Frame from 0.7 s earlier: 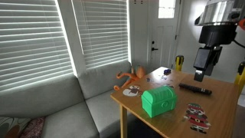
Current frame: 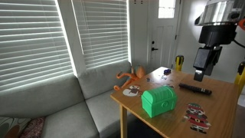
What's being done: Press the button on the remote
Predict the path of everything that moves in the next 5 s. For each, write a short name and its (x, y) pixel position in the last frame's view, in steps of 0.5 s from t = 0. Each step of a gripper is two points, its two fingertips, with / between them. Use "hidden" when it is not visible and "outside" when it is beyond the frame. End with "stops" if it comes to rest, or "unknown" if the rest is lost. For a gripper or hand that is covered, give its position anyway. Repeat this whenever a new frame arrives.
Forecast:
gripper: (207, 74)/(198, 79) (194, 64)/(183, 68) (189, 67)/(180, 74) (185, 74)/(180, 77) (182, 77)/(182, 78) (181, 80)/(181, 81) (180, 83)/(180, 83) (180, 84)/(180, 84) stops

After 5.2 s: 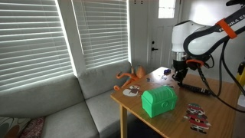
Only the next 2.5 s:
gripper: (180, 85)/(180, 85) (180, 85)/(180, 85) (180, 85)/(180, 85) (179, 83)/(179, 83) (180, 77)/(176, 81) (183, 67)/(176, 73)

